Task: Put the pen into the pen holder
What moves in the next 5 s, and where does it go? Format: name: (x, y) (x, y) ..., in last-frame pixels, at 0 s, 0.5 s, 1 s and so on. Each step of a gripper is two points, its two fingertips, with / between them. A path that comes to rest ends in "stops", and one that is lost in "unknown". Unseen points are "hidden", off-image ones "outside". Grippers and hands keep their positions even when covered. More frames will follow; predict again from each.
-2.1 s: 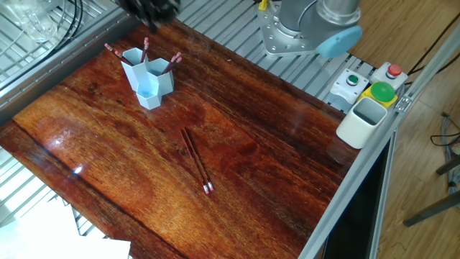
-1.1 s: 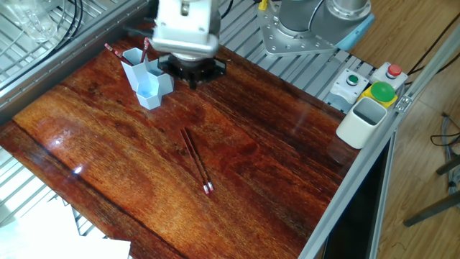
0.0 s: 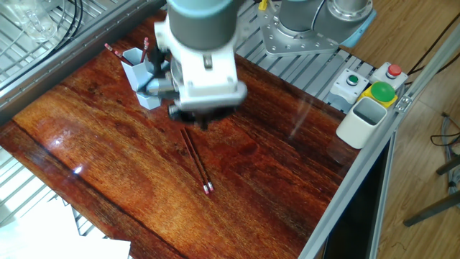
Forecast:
gripper: (204, 122)/(204, 122) (210, 131)/(209, 131) (215, 119)/(214, 119) (209, 160)/(209, 160) (201, 180)/(201, 180) (195, 188)/(194, 188) (196, 187)/(196, 187) (200, 182)/(200, 182) (203, 182)/(203, 182) (184, 189)/(184, 190) (178, 188)/(177, 188)

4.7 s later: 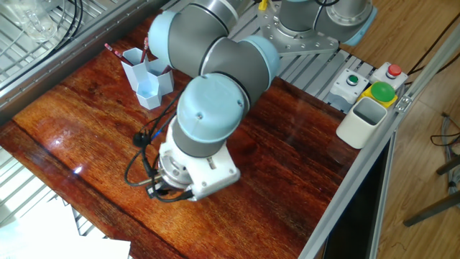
gripper: (173, 189)/(172, 189) (187, 183)/(184, 184) (198, 169)/(185, 173) (202, 171)/(179, 179) (199, 166)/(169, 178) (206, 161)/(171, 175) (208, 160)/(174, 173) (204, 163)/(178, 173) (199, 165)/(176, 173) (199, 168)/(178, 175) (200, 169)/(180, 175)

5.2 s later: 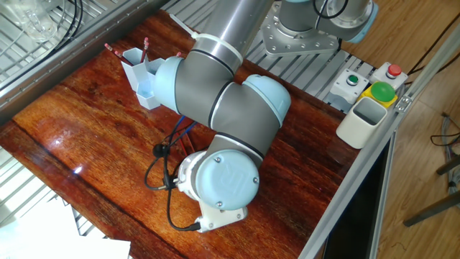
red pencil with eraser: (191, 164) (191, 164) (191, 164) (191, 164) (191, 164) (183, 170) (183, 170) (177, 168) (165, 153) stops
gripper: (200, 170)/(181, 176) (200, 171)/(182, 176) (200, 172)/(183, 177) (203, 172)/(186, 176) (201, 175)/(192, 177) (189, 179)/(189, 179) (175, 166)/(175, 166) (162, 142)/(162, 142) (161, 151)/(160, 151) (172, 162)/(171, 162) (172, 120)/(172, 120)

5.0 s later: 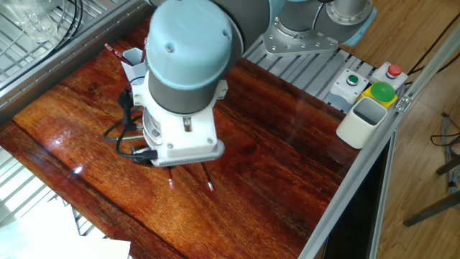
red pencil with eraser: (165, 150) (165, 150) (160, 101) (158, 100) (168, 70) (167, 54) (165, 45) (162, 42) (150, 37) (150, 17) (150, 14)
gripper: (172, 162)/(171, 162) (172, 120)/(172, 120) (171, 113)/(170, 113) (161, 110)/(161, 110) (163, 108)/(162, 108) (173, 75)/(173, 76) (171, 48)/(170, 48) (167, 44)/(167, 44) (164, 40)/(163, 40) (149, 30)/(149, 30) (155, 7)/(154, 7)

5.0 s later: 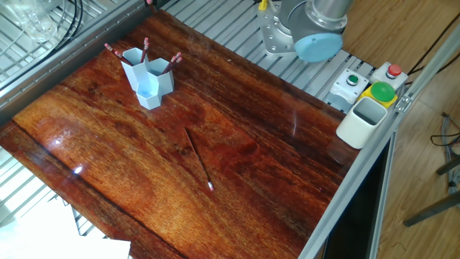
red pencil with eraser: (150, 14) (149, 28) (149, 40) (149, 46) (149, 49) (151, 51) (152, 52) (151, 52) (147, 51) (148, 54) (152, 58)
gripper: (155, 4)/(154, 4) (153, 16)/(152, 16) (153, 29)/(152, 29) (152, 39)/(152, 39) (153, 44)/(153, 44) (155, 46)/(155, 46) (156, 47)/(155, 47) (153, 47)/(153, 47) (148, 47)/(147, 47) (149, 50)/(149, 50) (153, 55)/(152, 55)

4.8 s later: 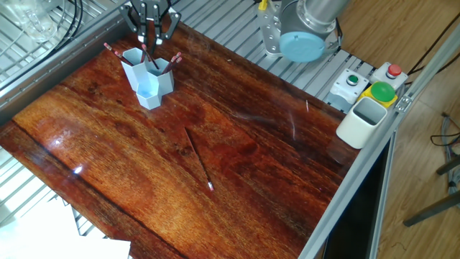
red pencil with eraser: (151, 58) (153, 60) (144, 65) stops
red pencil with eraser: (142, 63) (142, 63) (141, 62) (140, 57) (139, 55) (134, 55) (137, 56) stops
gripper: (152, 54)/(151, 54) (156, 57)/(152, 57) (165, 57)/(151, 55) (166, 51)/(154, 50) (162, 45)/(150, 43) (153, 47)/(144, 45) (147, 49)/(130, 45) (160, 47)/(136, 43) (162, 39)/(142, 36) (159, 12)/(146, 9) outside

